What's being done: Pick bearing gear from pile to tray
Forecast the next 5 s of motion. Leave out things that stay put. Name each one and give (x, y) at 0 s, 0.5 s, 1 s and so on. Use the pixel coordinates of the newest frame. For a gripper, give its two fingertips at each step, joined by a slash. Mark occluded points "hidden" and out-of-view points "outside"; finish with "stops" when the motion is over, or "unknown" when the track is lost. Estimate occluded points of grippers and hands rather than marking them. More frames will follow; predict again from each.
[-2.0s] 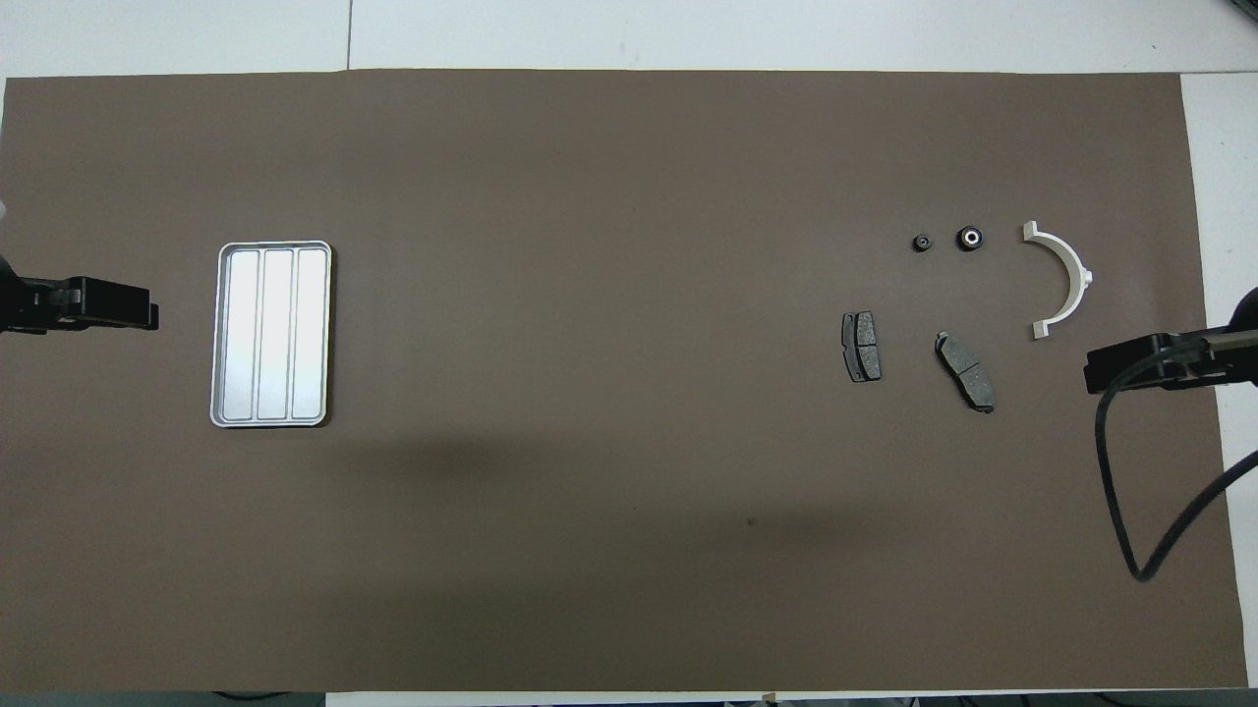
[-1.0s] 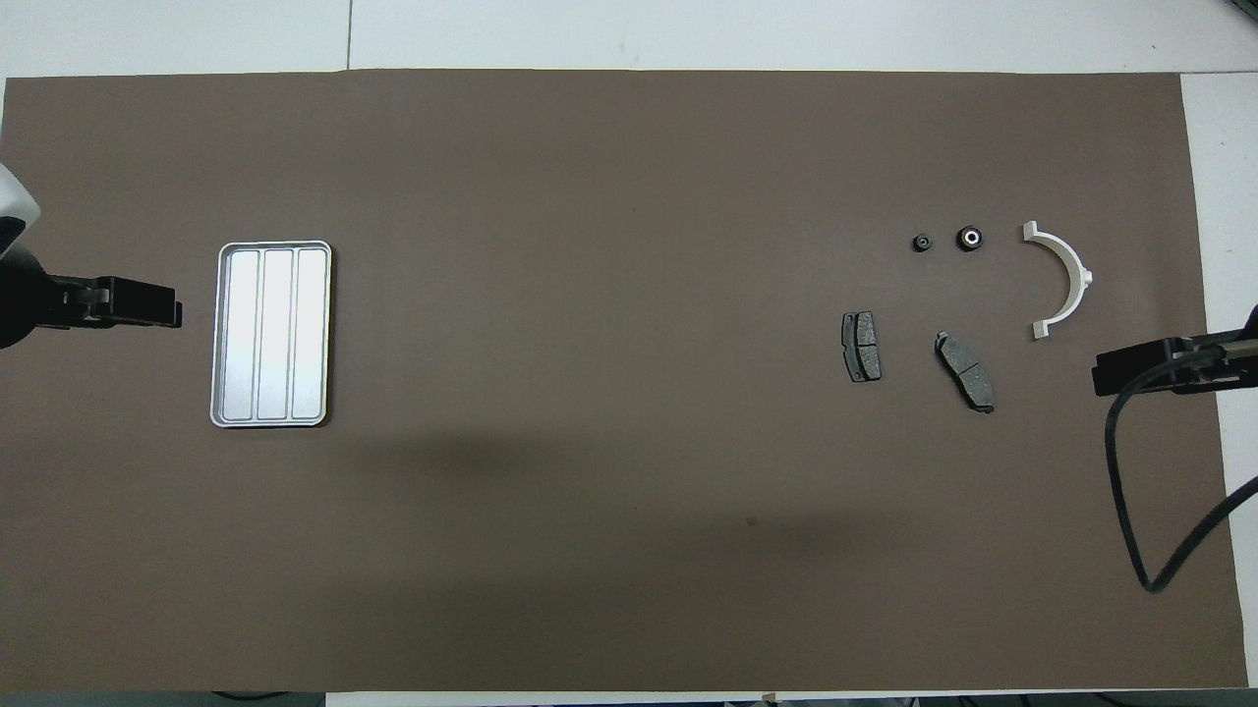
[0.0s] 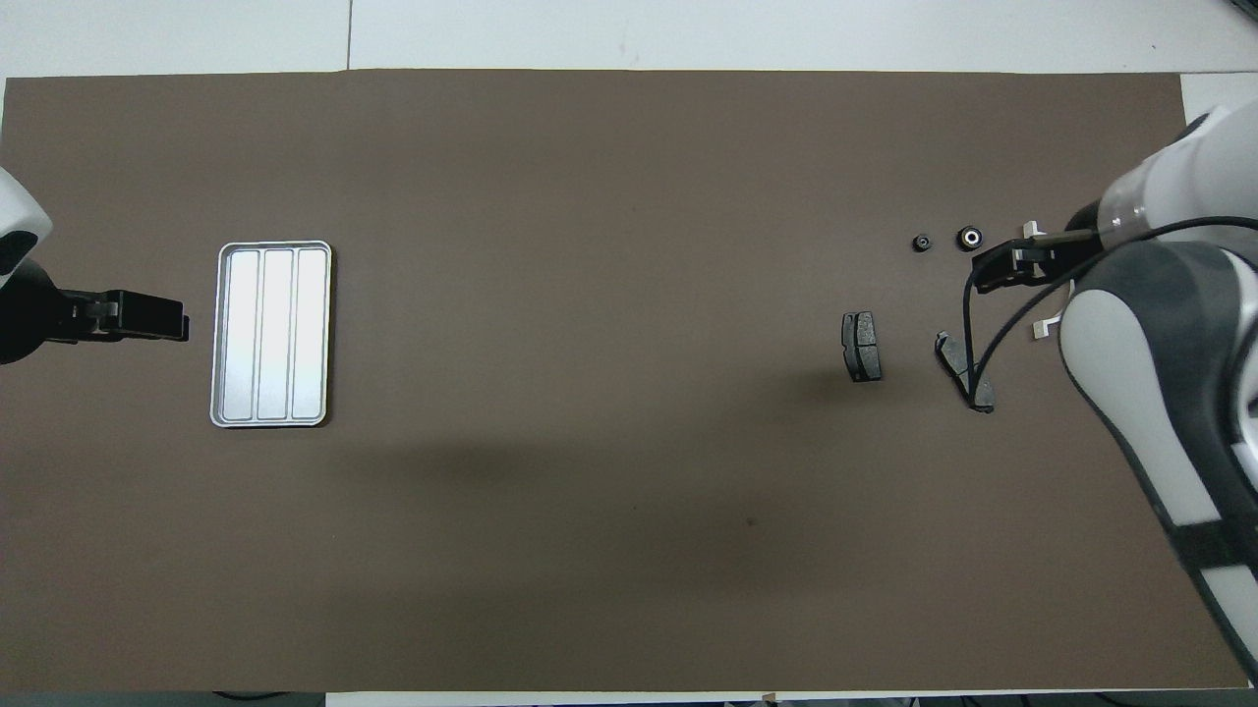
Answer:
robot's left gripper: (174, 325)/(69, 329) (175, 326)/(70, 330) (174, 326)/(69, 329) (174, 326)/(69, 329) (174, 326)/(69, 329) (175, 325)/(70, 329) (188, 325)/(83, 329) (190, 325)/(84, 329) (203, 326)/(98, 328) (205, 336)/(103, 339) (215, 337)/(119, 339)
robot's right gripper: (1077, 284)/(985, 288) (989, 258)/(914, 248) (948, 255)/(881, 238) (945, 249)/(885, 231) (958, 253)/(899, 234) (954, 257)/(901, 238) (928, 249)/(908, 241) (929, 251)/(913, 245) (933, 239)/(912, 235) (688, 318)/(670, 306) (580, 377)/(567, 364)

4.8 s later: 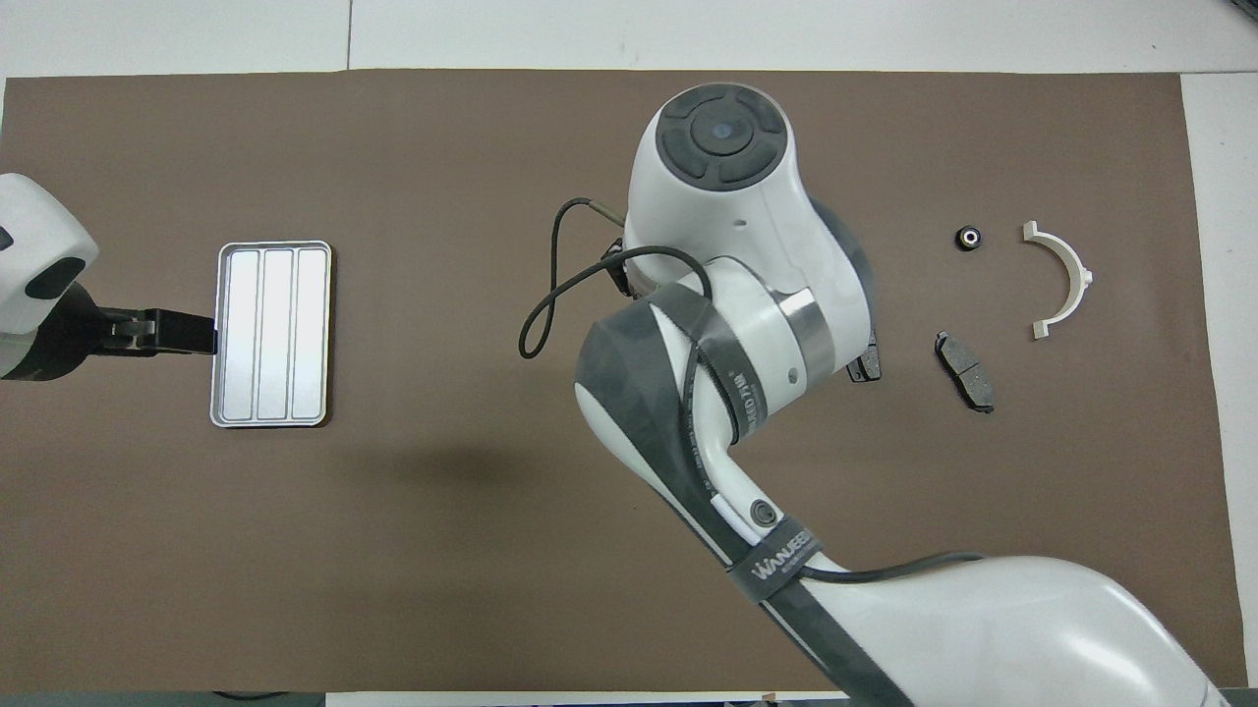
robot's left gripper: (203, 341)/(104, 344) (224, 333)/(130, 335) (226, 331)/(132, 333) (229, 330)/(136, 332) (298, 335)/(207, 343) (474, 353)/(391, 370) (556, 347)/(486, 366) (577, 341)/(511, 360) (585, 357)/(519, 375) (586, 363)/(521, 382) (592, 369)/(534, 385)
robot's right gripper: (618, 349)/(603, 335) (562, 392)/(550, 379) (566, 381)/(555, 368) (575, 385)/(559, 368) (633, 363)/(585, 309) (860, 239)/(785, 214) (1029, 222)/(954, 214) (1005, 241)/(937, 225) (1007, 246)/(941, 229) (997, 251)/(943, 235) (984, 247)/(959, 240)

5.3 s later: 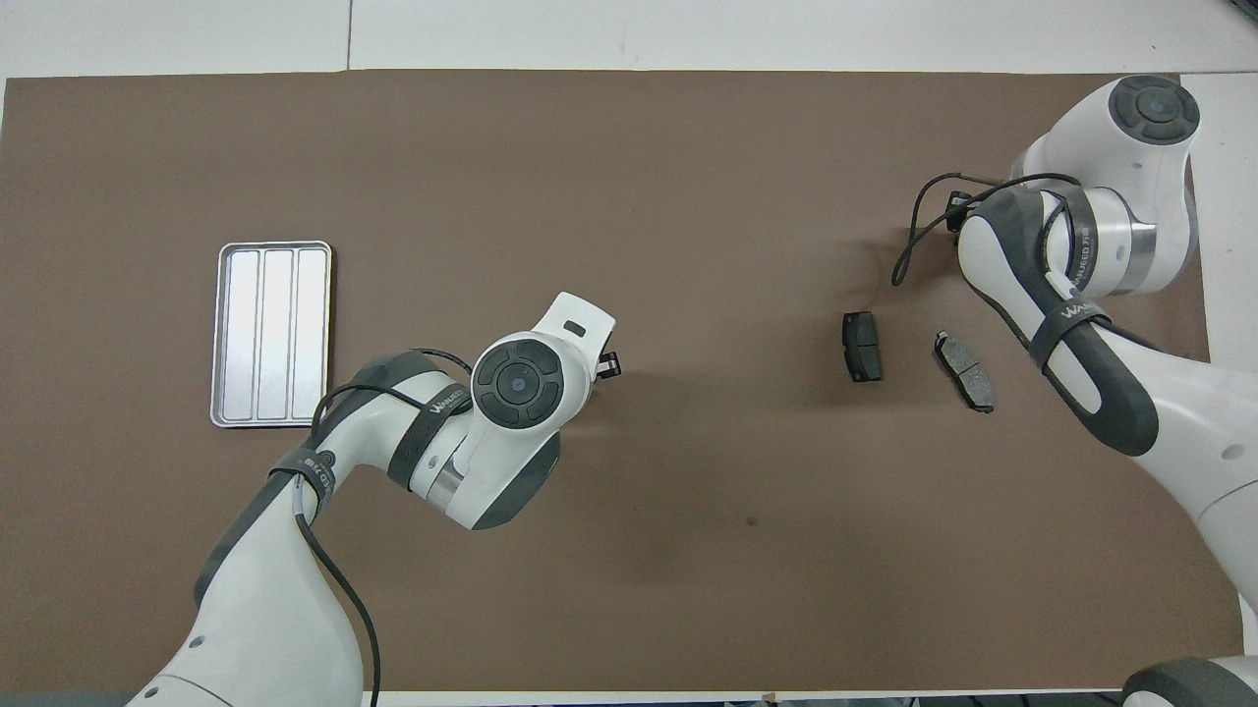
small black bearing gear: hidden hidden (338, 291) (229, 323) (236, 352) (263, 374) (269, 379) (269, 379) hidden (269, 379) (269, 379)
robot's left gripper: (584, 369)/(546, 380) (560, 348)/(543, 353) (309, 289)/(288, 290) (221, 339)/(201, 339) (253, 369)/(235, 368) (271, 377)/(253, 376) (286, 374)/(237, 370) (292, 301)/(211, 305) (484, 299)/(408, 321) (595, 341)/(530, 360) (586, 339)/(522, 356)
robot's right gripper: (984, 249)/(959, 241) (985, 243)/(957, 236) (892, 264)/(862, 253) (678, 324)/(655, 305) (572, 375)/(553, 355) (565, 363)/(548, 344) (566, 364)/(549, 346) (595, 372)/(555, 327) (728, 271)/(673, 220) (878, 222)/(805, 196) (946, 212)/(869, 199)

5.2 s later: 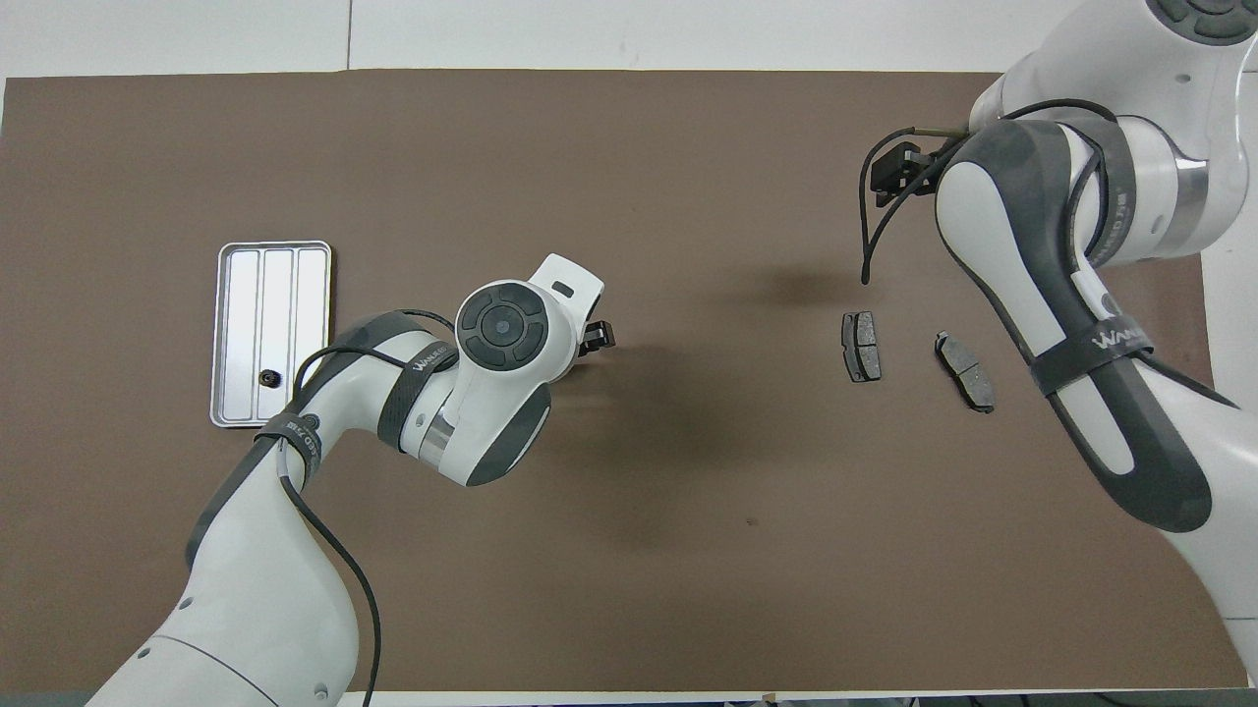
larger black bearing gear: hidden hidden hidden (224, 287) (246, 303) (270, 312) stops
robot's left gripper: (584, 340)/(520, 357) (581, 347)/(524, 362) (554, 318)/(530, 325) (319, 270)/(289, 272) (249, 300)/(222, 299) (277, 304)/(251, 303) (282, 305)/(257, 303) (285, 296)/(228, 293) (154, 190)/(59, 196) (88, 268)/outside (156, 305)/(48, 317)
robot's right gripper: (958, 212)/(880, 201) (1025, 221)/(941, 220) (1121, 301)/(1020, 301) (1181, 323)/(1071, 340) (1205, 326)/(1090, 344) (1204, 325)/(1088, 343) (1182, 320)/(1071, 337) (1178, 313)/(1067, 329) (1158, 318)/(1048, 326) stops

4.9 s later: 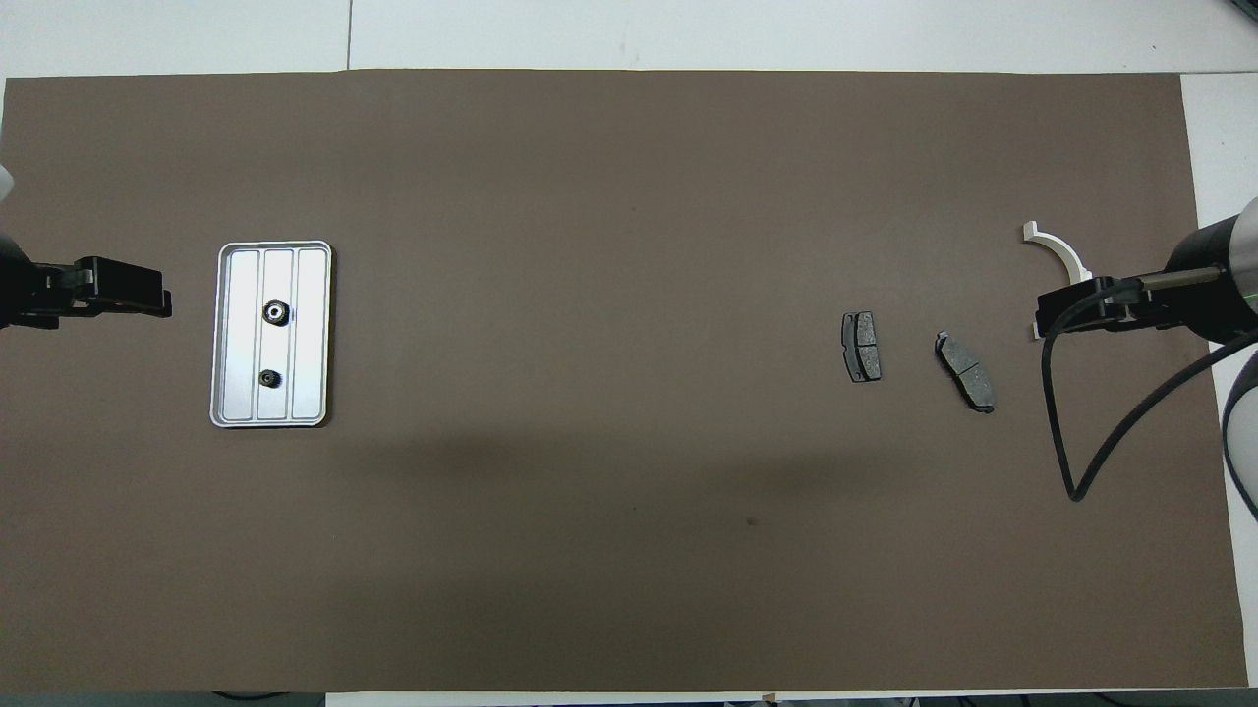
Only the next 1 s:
robot's left gripper: (157, 302)/(49, 313) (144, 322)/(33, 334) (137, 338)/(25, 351)

